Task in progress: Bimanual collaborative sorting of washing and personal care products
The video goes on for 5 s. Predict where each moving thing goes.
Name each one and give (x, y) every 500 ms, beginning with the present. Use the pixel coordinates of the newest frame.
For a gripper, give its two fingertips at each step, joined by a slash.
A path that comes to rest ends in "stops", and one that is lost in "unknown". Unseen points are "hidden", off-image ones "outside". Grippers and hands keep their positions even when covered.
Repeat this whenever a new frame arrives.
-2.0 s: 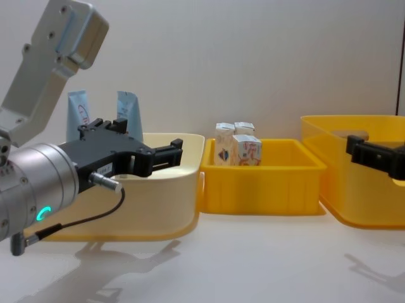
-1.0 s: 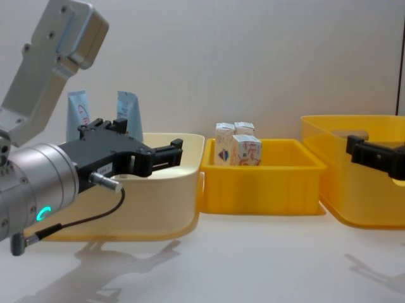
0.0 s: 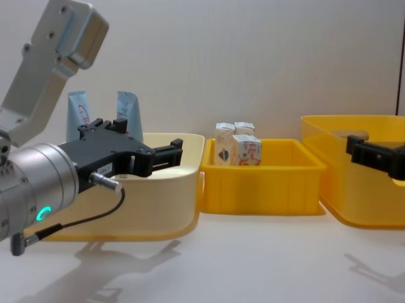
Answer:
pink and white patterned soap box: (246, 167) (246, 167) (246, 167) (246, 167) (246, 167) (246, 167) (246, 167) (246, 167) (246, 167) (243, 166) (242, 159)
right gripper: (351, 146)/(404, 150) (320, 121)/(372, 125) (289, 96)/(340, 99) (256, 81)/(307, 84) (228, 87)/(279, 89) (226, 109)/(277, 112) (224, 131)/(274, 134) (219, 140)/(269, 144) (215, 149)/(265, 152) (222, 153)/(256, 153) (223, 145)/(254, 145)

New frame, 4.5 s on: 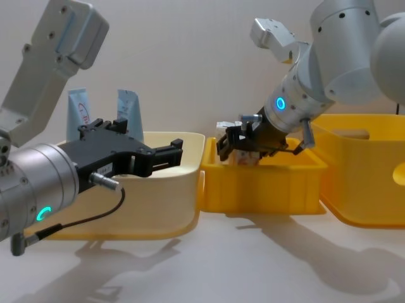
pink and white patterned soap box: (243, 166) (242, 159) (240, 151) (249, 112) (294, 54) (353, 56) (374, 114) hidden hidden hidden hidden
left gripper: (121, 127)/(178, 152) (121, 127)/(178, 152) (121, 127)/(178, 152) (121, 127)/(178, 152) (121, 127)/(178, 152) (121, 127)/(178, 152) (121, 127)/(178, 152) (128, 116)/(183, 140) (139, 99)/(192, 121) (149, 84)/(200, 104) (155, 77)/(206, 97)
right gripper: (222, 153)/(256, 153) (223, 145)/(254, 145) (224, 137)/(252, 136) (235, 95)/(262, 93) (280, 37)/(308, 35) (339, 40)/(368, 37) (365, 72)/(400, 70) (365, 92)/(404, 92) (364, 99)/(404, 98) (363, 104)/(404, 103) (363, 104)/(404, 103)

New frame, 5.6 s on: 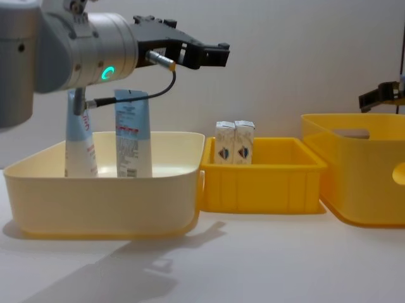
left gripper: (170, 29)/(225, 56) (140, 53)/(195, 77) (117, 77)/(172, 99) (118, 105)/(171, 125) (120, 133)/(171, 150) (126, 137)/(176, 154) (126, 142)/(175, 157) (118, 145)/(168, 160) (117, 144)/(165, 160) (115, 144)/(163, 160) (112, 141)/(159, 158)

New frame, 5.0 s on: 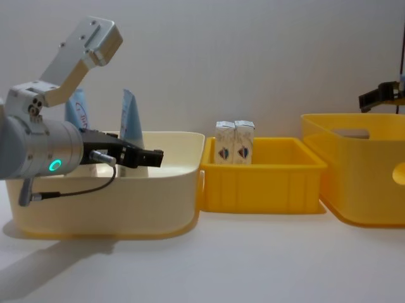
blue and white facial cleanser tube: (133, 149) (133, 149) (134, 149) (140, 148) (142, 148) (139, 146) (146, 103) (156, 67) (165, 46) (168, 41) (171, 36)
left gripper: (112, 141)/(159, 158) (115, 134)/(161, 151) (121, 129)/(163, 144) (125, 131)/(156, 140) (129, 131)/(154, 138) (127, 126)/(153, 133) (133, 85)/(159, 91) (140, 48)/(168, 52) (147, 24)/(176, 27) (149, 17)/(178, 20) (151, 9)/(180, 12)
right gripper: (363, 104)/(404, 103) (363, 104)/(404, 103) (363, 104)/(404, 103) (363, 104)/(404, 103) (363, 104)/(404, 103) (363, 104)/(404, 103) (363, 104)/(404, 103) (356, 100)/(402, 97) (341, 95)/(388, 90) (317, 94)/(359, 87) (294, 93)/(330, 84)

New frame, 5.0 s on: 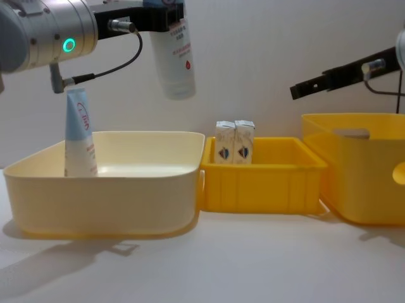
blue and white facial cleanser tube: (171, 36) (182, 32) (191, 28) (190, 33) (190, 38) (189, 41) (188, 45) (187, 47) stops
left gripper: (151, 9)/(180, 12) (163, 5)/(192, 6) (172, 1)/(202, 2) (171, 6)/(201, 6) (171, 10)/(201, 13) (170, 14)/(200, 17) (170, 18)/(199, 21) (170, 20)/(199, 23) stops
right gripper: (294, 93)/(330, 84) (263, 86)/(295, 76) (232, 86)/(262, 73) (205, 80)/(232, 65) (199, 73)/(226, 53) (192, 75)/(219, 53) (184, 79)/(212, 57) (176, 83)/(204, 62) (172, 82)/(198, 64) (172, 81)/(193, 67) (173, 80)/(188, 69)

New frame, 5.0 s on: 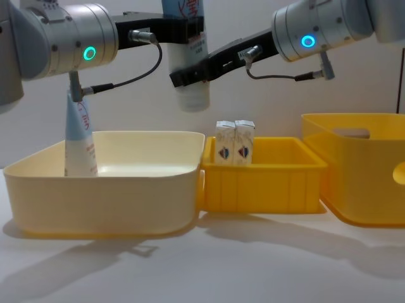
blue and white facial cleanser tube: (187, 48) (190, 46) (219, 37) (268, 28) (330, 28) (374, 46) (383, 80) (390, 128) (397, 179) stops
left gripper: (169, 21)/(201, 25) (166, 20)/(211, 26) (165, 20)/(215, 27) stops
right gripper: (173, 80)/(188, 69) (177, 78)/(192, 68) (206, 70)/(222, 61) (254, 61)/(272, 53) (316, 63)/(337, 57) (359, 80)/(384, 77) (369, 102)/(395, 101) (369, 111)/(398, 113) (368, 117)/(400, 121) (366, 106)/(397, 110) (364, 85)/(395, 87)

